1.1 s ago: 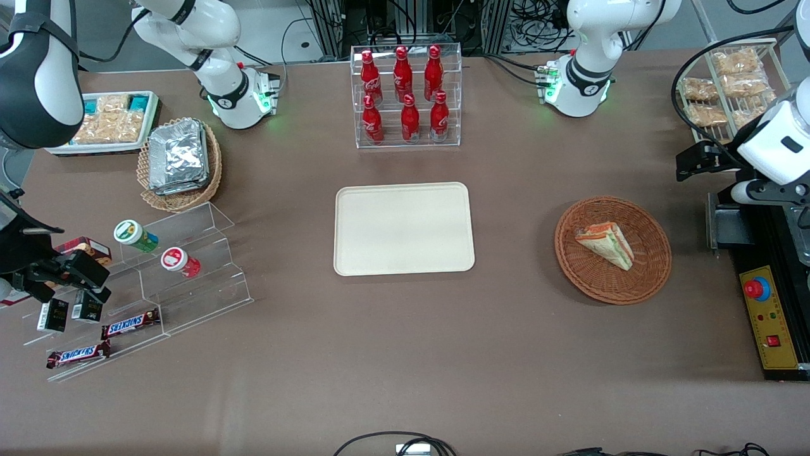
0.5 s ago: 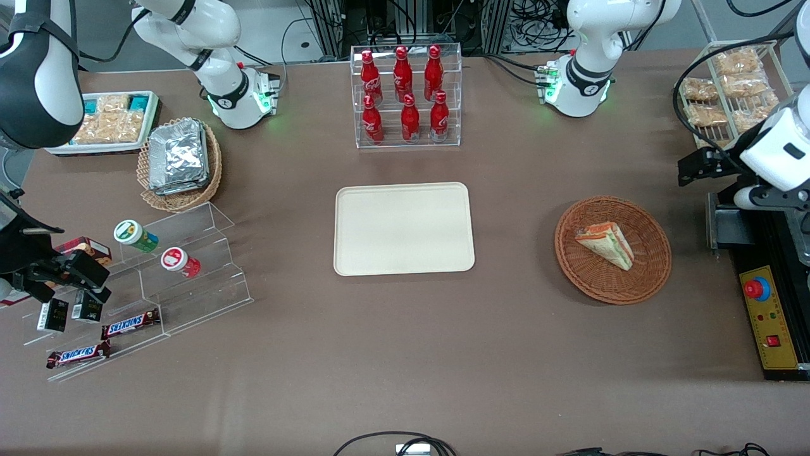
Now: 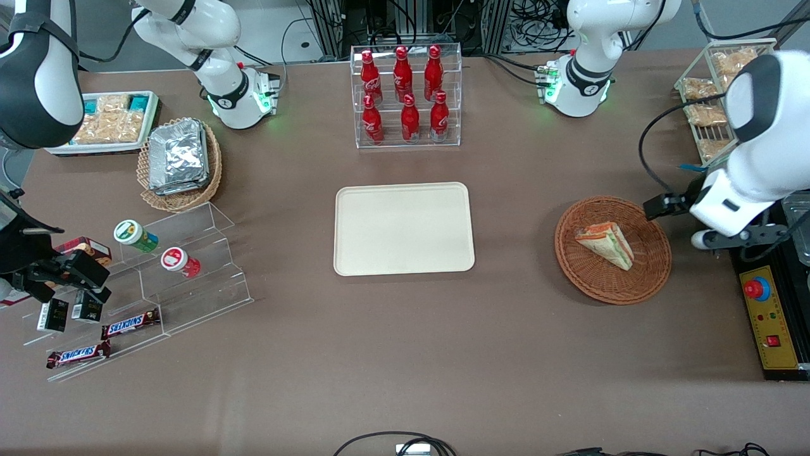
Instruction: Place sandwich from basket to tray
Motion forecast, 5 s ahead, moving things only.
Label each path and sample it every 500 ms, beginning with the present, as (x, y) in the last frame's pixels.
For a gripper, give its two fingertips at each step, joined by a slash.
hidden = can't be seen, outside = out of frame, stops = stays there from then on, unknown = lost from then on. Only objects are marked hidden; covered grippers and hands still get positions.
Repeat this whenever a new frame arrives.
wrapped triangular sandwich: (606, 243) (606, 243) (606, 243) (606, 243) (606, 243) (613, 242) (621, 240) (618, 241) (555, 239) (488, 230) (462, 224)
gripper: (649, 217)/(695, 211) (623, 239)/(657, 223) (610, 240)/(637, 220) (601, 244)/(623, 222) (599, 247)/(617, 226) (603, 243)/(609, 234) (614, 238)/(618, 233) (614, 233)/(621, 229) (552, 224)/(560, 223) (487, 213)/(494, 214) (452, 210)/(459, 210)

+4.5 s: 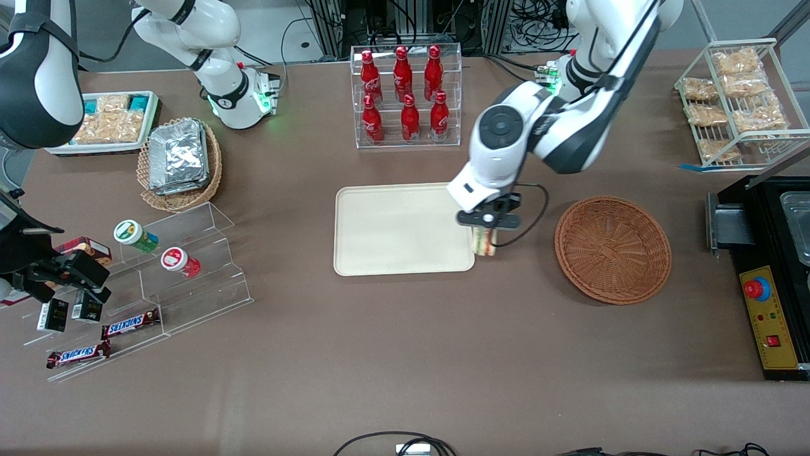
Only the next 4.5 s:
wrapped triangular sandwich: (483, 229) (460, 224) (445, 220) stops
gripper: (483, 213)/(490, 213) (451, 210)/(458, 211) (440, 208)/(447, 209) (438, 209)/(451, 209) (425, 214)/(458, 214) (446, 245)/(483, 236) (510, 256)/(549, 240) (566, 242)/(611, 230) (642, 209)/(692, 204) (677, 179)/(731, 181)

